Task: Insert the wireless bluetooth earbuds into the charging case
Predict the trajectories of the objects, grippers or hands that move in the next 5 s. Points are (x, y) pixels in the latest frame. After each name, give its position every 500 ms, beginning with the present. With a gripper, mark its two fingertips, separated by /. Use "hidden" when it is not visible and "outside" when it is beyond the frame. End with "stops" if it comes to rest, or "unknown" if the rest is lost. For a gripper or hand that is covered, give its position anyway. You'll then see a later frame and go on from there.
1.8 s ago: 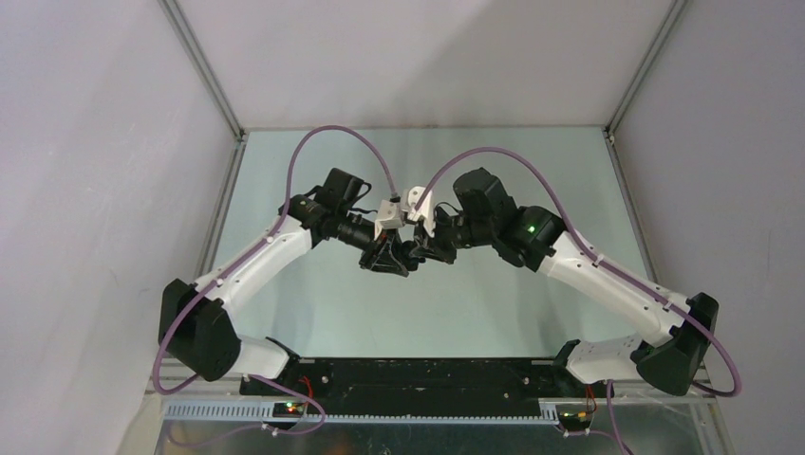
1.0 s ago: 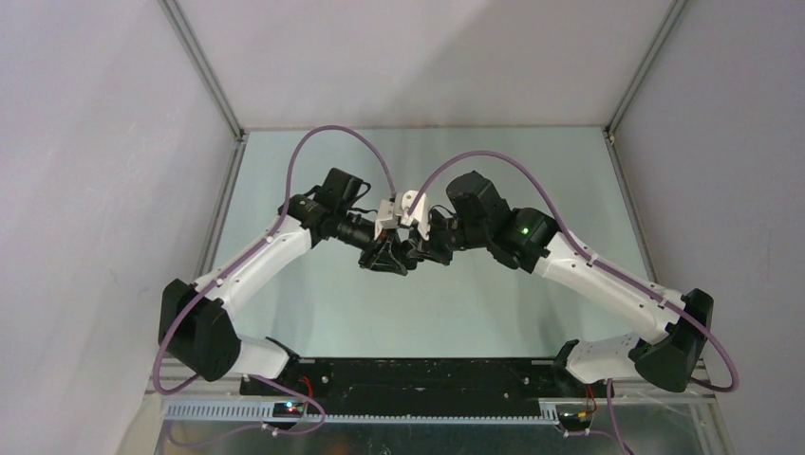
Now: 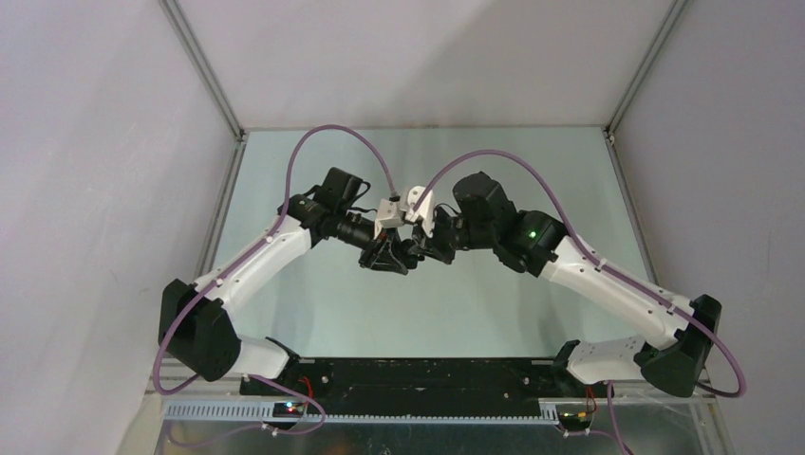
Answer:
black charging case: (409, 253) (408, 252) (407, 252) (405, 253) (405, 253) (406, 253) (407, 253) (406, 253) (405, 253) (411, 236) (416, 223)
robot's left gripper: (410, 263)/(409, 272) (410, 263)/(408, 271) (409, 262)/(407, 270) (408, 263)/(406, 272) (407, 264)/(406, 272) (408, 263)/(407, 271) (408, 263)/(407, 271) (408, 262)/(406, 271) (408, 261)/(407, 270) (413, 243)/(414, 251) (416, 233)/(419, 238)
robot's right gripper: (409, 247)/(410, 247) (407, 251)/(407, 251) (405, 250)/(405, 249) (403, 251)/(403, 251) (401, 252)/(402, 250) (406, 255)/(409, 239) (416, 237)/(420, 226) (414, 246)/(417, 236) (415, 253)/(418, 240) (462, 194)/(487, 171) (475, 186)/(501, 169)

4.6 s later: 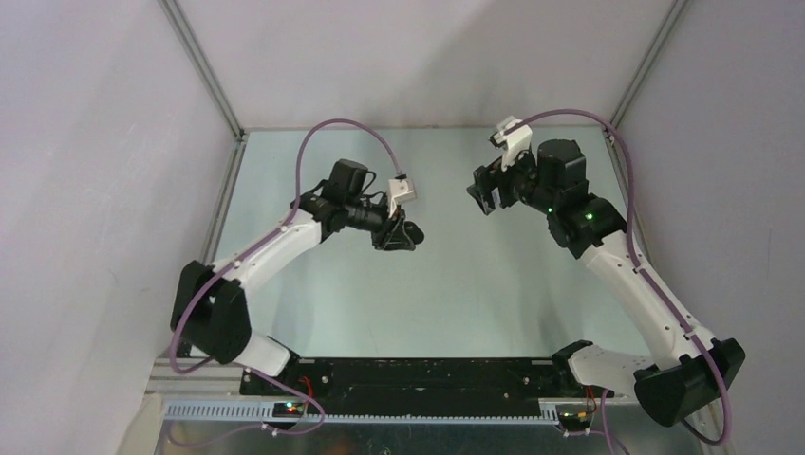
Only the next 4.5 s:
black charging case: (413, 233) (417, 221) (440, 236) (454, 257) (444, 272) stops
robot's left gripper: (414, 239)/(416, 247) (417, 229)/(420, 234) (442, 245)/(446, 248) (453, 266)/(456, 269) (440, 283)/(443, 287) (439, 280)/(448, 287) (423, 263)/(433, 273) (369, 220)/(385, 241) (287, 191)/(320, 213) (255, 193)/(296, 200)
robot's right gripper: (468, 188)/(495, 168) (477, 186)/(503, 169) (478, 185)/(505, 168) (479, 185)/(506, 168) (481, 184)/(508, 168) (481, 184)/(508, 168) (482, 183)/(513, 165) (483, 182)/(516, 164) (501, 173)/(537, 157) (542, 186)/(588, 165)

